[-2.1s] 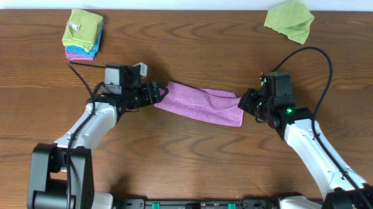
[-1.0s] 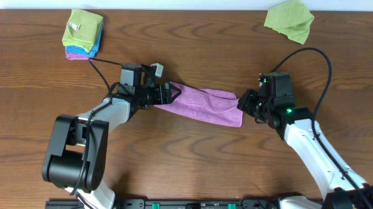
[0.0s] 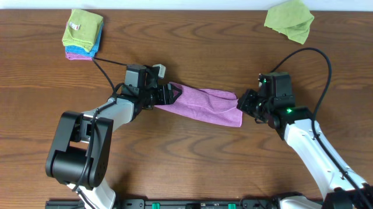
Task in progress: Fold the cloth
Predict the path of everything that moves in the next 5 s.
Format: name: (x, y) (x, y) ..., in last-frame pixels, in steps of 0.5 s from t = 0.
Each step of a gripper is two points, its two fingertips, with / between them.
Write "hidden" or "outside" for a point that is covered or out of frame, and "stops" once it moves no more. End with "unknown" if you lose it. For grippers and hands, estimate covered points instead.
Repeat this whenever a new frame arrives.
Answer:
purple cloth: (200, 104) (202, 104) (203, 105) (202, 105) (201, 105) (197, 105) (193, 104) (191, 104) stops
robot's left gripper: (170, 93)/(181, 92) (175, 95)/(183, 94) (173, 101)/(182, 100) (175, 98)/(181, 97) (178, 99)/(178, 99) (160, 97)/(160, 97) (157, 96)/(157, 95) (152, 99)/(153, 99) (151, 101)/(151, 101) (155, 103)/(155, 103) (149, 107)/(157, 102)
robot's right gripper: (239, 101)/(239, 101) (239, 101)/(239, 101) (239, 101)/(239, 101) (239, 101)/(239, 101) (239, 101)/(239, 101) (237, 109)/(237, 109) (228, 114)/(228, 114) (230, 111)/(230, 111) (228, 108)/(228, 108) (230, 108)/(230, 108) (222, 106)/(236, 111)

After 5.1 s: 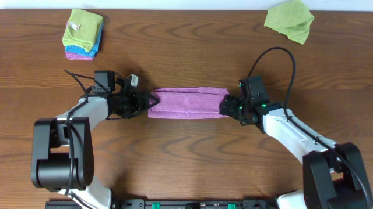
purple cloth: (189, 103) (191, 103) (191, 103) (192, 103) (192, 104) (191, 104) (205, 105) (235, 107) (229, 108) (222, 107) (215, 106)
robot's left gripper: (146, 108)/(159, 101) (142, 86)/(143, 86) (157, 97)/(157, 98) (158, 102)/(158, 102) (158, 104)/(158, 104) (159, 105)/(159, 105) (158, 110)/(158, 110) (141, 100)/(142, 100) (144, 102)/(144, 102) (143, 103)/(146, 102) (133, 103)/(158, 101)
robot's right gripper: (220, 105)/(238, 112) (234, 85)/(235, 85) (228, 93)/(228, 93) (228, 94)/(228, 94) (229, 93)/(251, 100) (222, 99)/(234, 107) (220, 112)/(220, 112) (269, 98)/(269, 98) (233, 110)/(233, 110) (202, 108)/(215, 108) (194, 109)/(207, 110)

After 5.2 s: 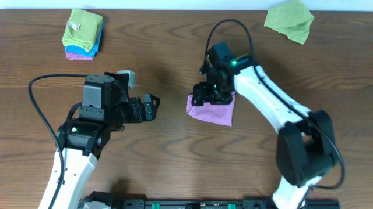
purple cloth: (212, 105) (212, 105) (212, 105) (212, 105) (210, 105) (202, 100) (173, 65) (96, 17) (76, 21) (71, 20) (70, 9)
robot's left gripper: (133, 102)/(158, 101) (146, 94)/(169, 92) (176, 98)/(192, 94) (184, 104)/(199, 98) (192, 108)/(208, 103) (199, 109)/(200, 108) (175, 56)/(175, 56) (83, 25)/(83, 25) (69, 30)/(69, 30) (70, 23)/(70, 22) (66, 3)/(66, 2)
robot's right gripper: (194, 102)/(211, 101) (221, 94)/(221, 94) (248, 91)/(248, 91) (242, 106)/(242, 106) (232, 106)/(232, 106) (223, 110)/(223, 110) (237, 105)/(237, 105) (232, 108)/(232, 108) (207, 103)/(207, 103) (211, 100)/(211, 100) (213, 100)/(213, 100)

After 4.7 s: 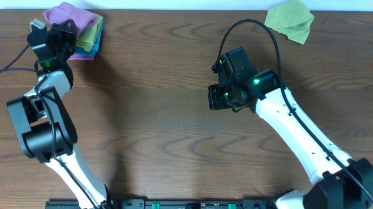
purple cloth: (70, 19) (70, 6) (77, 18) (77, 23) stops
robot's left gripper: (70, 20)/(70, 20) (72, 10)/(72, 10) (76, 20)/(76, 19) (77, 41)/(73, 22) (70, 54)/(65, 30) (63, 78)/(74, 53) (73, 111)/(107, 105) (93, 148)/(124, 145) (97, 157)/(125, 150) (95, 140)/(124, 135) (112, 128)/(138, 132)
robot's right gripper: (212, 100)/(212, 100) (212, 99)/(212, 99) (212, 98)/(212, 98) (212, 99)/(212, 99) (212, 99)/(212, 99) (234, 99)/(234, 99) (249, 125)/(273, 122) (243, 147)/(273, 142) stops

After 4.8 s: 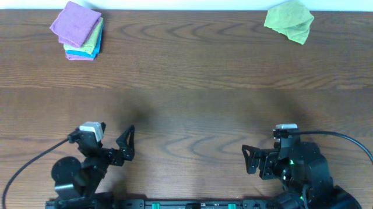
robot's left gripper: (106, 124)/(133, 127) (110, 128)/(137, 135) (104, 131)/(132, 134) stops
robot's right gripper: (243, 147)/(273, 145) (243, 147)/(273, 145) (243, 147)/(273, 145) (243, 147)/(273, 145) (255, 132)/(286, 134) (266, 129)/(297, 133) (268, 131)/(298, 137) stops

